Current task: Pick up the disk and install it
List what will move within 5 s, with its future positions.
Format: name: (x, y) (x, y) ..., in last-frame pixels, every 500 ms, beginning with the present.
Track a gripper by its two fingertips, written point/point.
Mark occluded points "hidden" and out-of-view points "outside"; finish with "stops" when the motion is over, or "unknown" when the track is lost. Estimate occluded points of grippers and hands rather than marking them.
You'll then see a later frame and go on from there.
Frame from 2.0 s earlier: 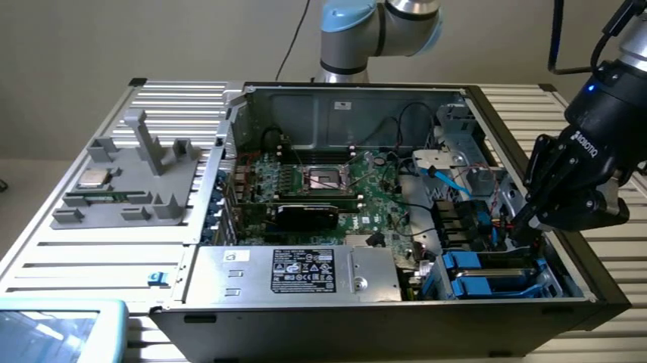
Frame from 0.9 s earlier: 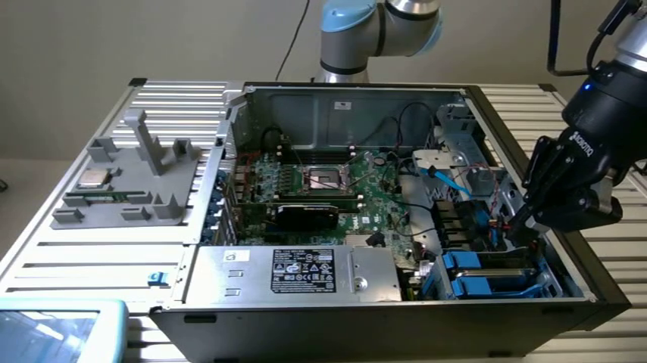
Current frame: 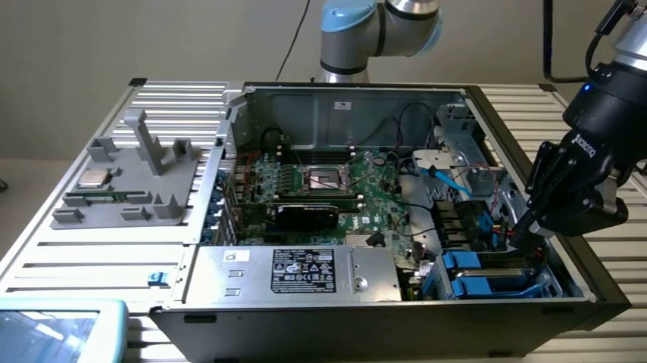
gripper: (522, 246)/(520, 242) (520, 248)/(519, 245) (516, 248)/(516, 245) (514, 249)/(514, 246) (513, 250)/(513, 247) (513, 251)/(513, 249) (515, 255)/(515, 252) (514, 256)/(514, 253) stops

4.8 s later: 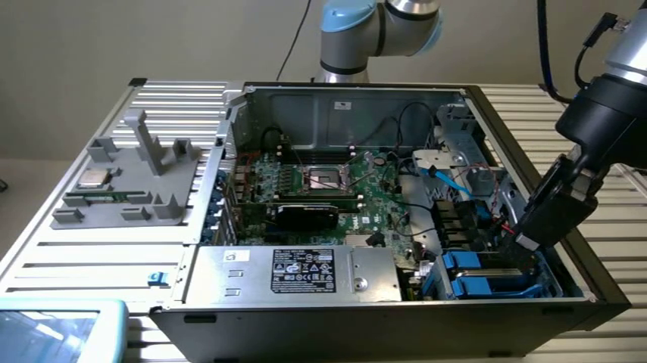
red and black power cable: (514, 243) (514, 242) (514, 240) (515, 237) (516, 235) (518, 233) (520, 231) stops
gripper: (511, 260)/(515, 246) (508, 259)/(515, 242) (509, 258)/(517, 241) (511, 254)/(519, 237) (514, 250)/(523, 233) (520, 244)/(528, 227) (525, 236)/(533, 220) (530, 228)/(539, 213) (537, 217)/(546, 203) stops

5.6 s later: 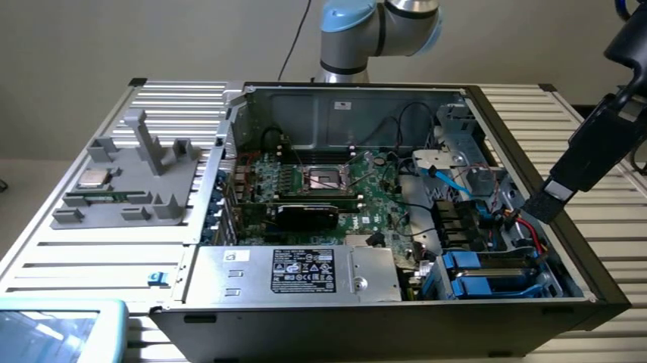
gripper: (537, 215)/(547, 201) (540, 218)/(548, 202) (548, 222)/(552, 204) (557, 227)/(555, 207) (566, 232)/(558, 209) (566, 233)/(557, 210) (574, 236)/(560, 211) (584, 240)/(565, 213) (592, 243)/(568, 215) (599, 246)/(570, 217) (602, 246)/(571, 217)

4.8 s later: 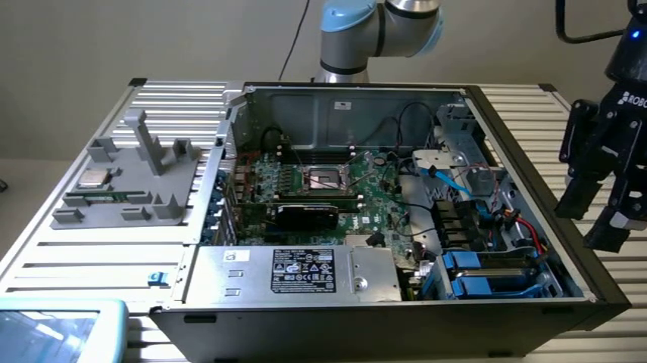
gripper: (600, 246)/(570, 217) (607, 247)/(573, 217) (616, 248)/(577, 218) (621, 248)/(579, 218) (612, 241)/(572, 211) (598, 232)/(562, 201) (591, 230)/(555, 199) (587, 233)/(550, 202) (582, 233)/(545, 202) (578, 228)/(540, 197) (572, 222)/(536, 191)

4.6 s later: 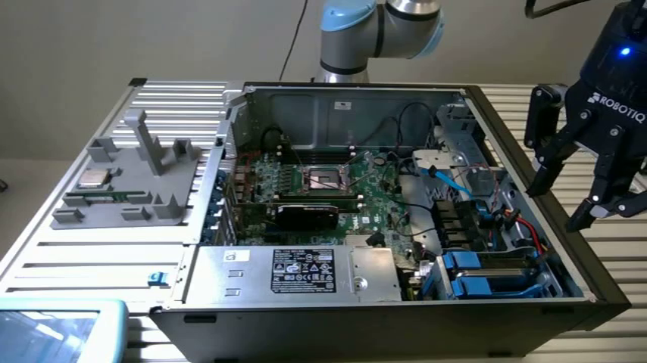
gripper: (576, 226)/(539, 195) (572, 222)/(536, 191) (578, 232)/(542, 199) (583, 239)/(546, 204) (579, 236)/(544, 199) (581, 240)/(547, 202) (586, 247)/(552, 207) (595, 261)/(560, 219) (601, 278)/(565, 233) (597, 284)/(562, 239) (594, 282)/(558, 238)

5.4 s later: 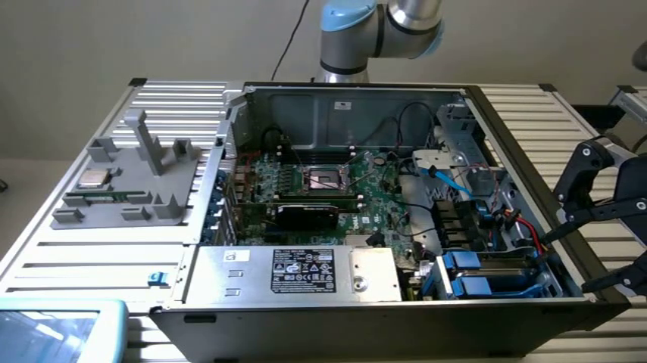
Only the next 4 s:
gripper: (593, 281)/(557, 238) (590, 278)/(555, 234) (581, 273)/(555, 239) (578, 276)/(552, 243) (573, 277)/(548, 245) (570, 278)/(545, 246) (565, 282)/(541, 250) (561, 285)/(537, 253) (557, 286)/(533, 256)

